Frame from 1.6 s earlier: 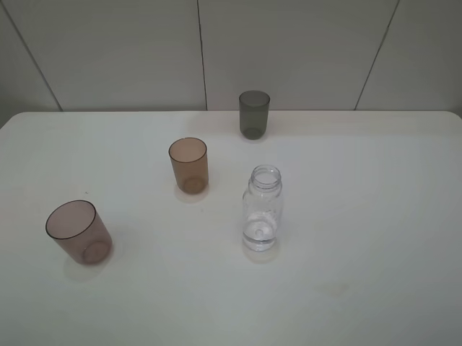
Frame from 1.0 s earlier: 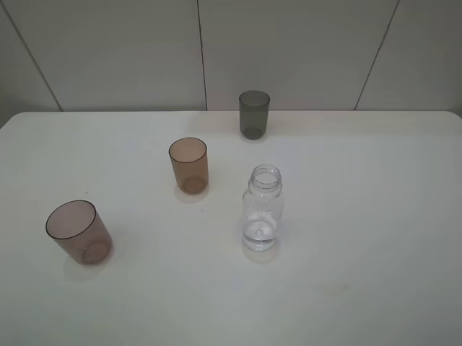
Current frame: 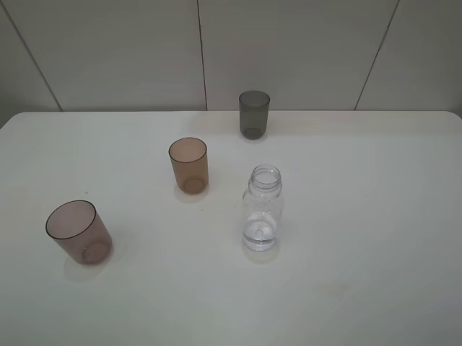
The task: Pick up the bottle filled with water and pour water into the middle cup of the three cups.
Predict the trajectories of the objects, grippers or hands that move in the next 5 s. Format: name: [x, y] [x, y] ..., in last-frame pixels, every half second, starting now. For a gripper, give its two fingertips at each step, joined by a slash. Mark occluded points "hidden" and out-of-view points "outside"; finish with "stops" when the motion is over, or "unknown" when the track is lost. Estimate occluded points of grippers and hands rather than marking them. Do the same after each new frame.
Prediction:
black robot gripper: outside outside outside [288, 246]/[340, 216] [272, 244]/[323, 215] [256, 243]/[307, 215] [242, 238]/[293, 212] [236, 226]/[288, 205] [234, 225]/[286, 205] [231, 218]/[284, 200] [224, 212]/[277, 195]

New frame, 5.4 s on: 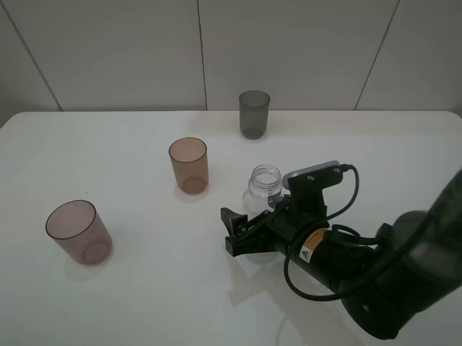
clear plastic bottle: [263, 208] [266, 199] [266, 196] [260, 183] [255, 152] [249, 136] [243, 133] [237, 130] [234, 126] [231, 122] [231, 123]
black robot gripper: [222, 213]/[273, 198] [235, 205]/[272, 194] [239, 208]/[274, 188] [239, 197]/[269, 171] [235, 163]/[260, 138] [232, 147]/[252, 121] [229, 148]/[244, 117] [226, 148]/[236, 113] [226, 146]/[232, 108] [226, 143]/[227, 105] [229, 145]/[224, 105]

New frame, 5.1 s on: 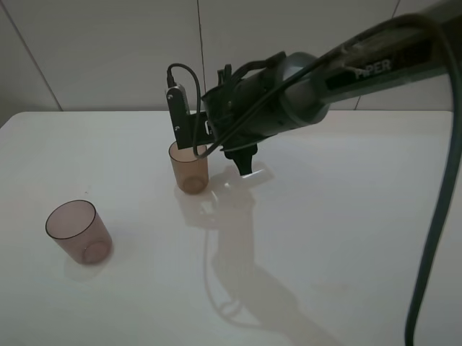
clear plastic bottle: [231, 123] [230, 119] [229, 116] [228, 113] [227, 111] [227, 109] [227, 108] [226, 107] [227, 107] [229, 105] [232, 136]
black robot gripper: [230, 146]/[223, 105] [232, 141]/[220, 102] [233, 137]/[218, 99] [234, 133]/[216, 97] [234, 130]/[215, 95] [235, 128]/[214, 94] [236, 127]/[214, 94] [237, 125]/[212, 94] [236, 126]/[214, 92] [233, 126]/[218, 86] [221, 151]/[239, 121]

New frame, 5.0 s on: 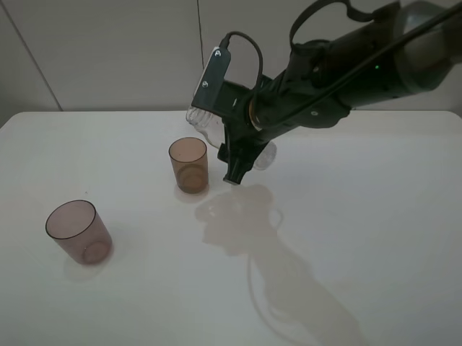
clear plastic bottle: [232, 139] [239, 156] [244, 161] [248, 171] [248, 172] stops
black robot gripper: [219, 154]/[241, 125] [217, 175]/[247, 149] [218, 172]/[249, 153] [223, 166]/[258, 150] [224, 139]/[266, 122] [226, 111]/[274, 95] [307, 109]/[355, 94] [403, 118]/[451, 101] outside outside outside

